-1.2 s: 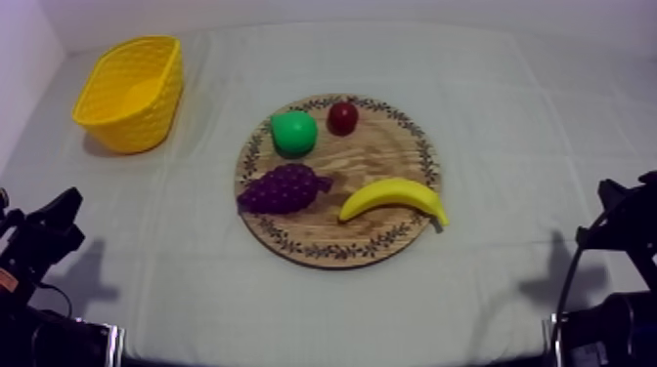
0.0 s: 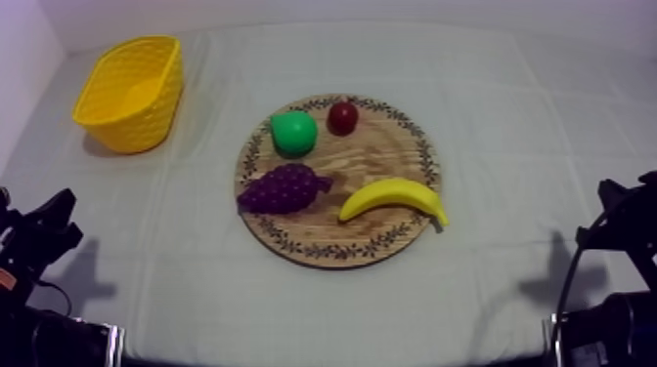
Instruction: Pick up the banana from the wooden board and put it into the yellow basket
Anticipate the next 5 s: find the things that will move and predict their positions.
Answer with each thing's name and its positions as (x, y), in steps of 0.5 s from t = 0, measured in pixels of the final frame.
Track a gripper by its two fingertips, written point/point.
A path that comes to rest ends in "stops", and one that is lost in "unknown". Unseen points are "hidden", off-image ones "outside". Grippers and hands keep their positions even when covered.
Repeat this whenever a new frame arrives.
robot's left gripper: (73, 196)/(73, 196) (72, 195)/(73, 195) (63, 173)/(63, 173) (92, 85)/(92, 85) (203, 43)/(203, 43) (318, 141)/(318, 142) (336, 186)/(346, 204) (317, 165)/(357, 231) (336, 162)/(371, 219) (361, 159)/(385, 210) (370, 157)/(386, 202)

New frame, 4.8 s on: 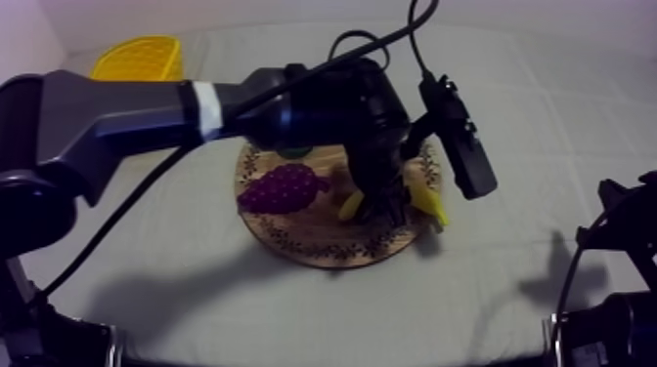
yellow banana: (394, 197) (394, 190) (399, 153) (322, 36) (174, 9) (125, 52) (122, 82) (124, 92) stops
robot's left gripper: (369, 159)/(387, 206) (371, 168)/(383, 202) (375, 146)/(387, 169) (297, 46)/(315, 66) (165, 18)/(185, 30) (112, 71)/(131, 75) (116, 90)/(136, 91) (110, 94)/(139, 95) (126, 92)/(129, 92) (111, 113)/(111, 113) (77, 179)/(77, 179)

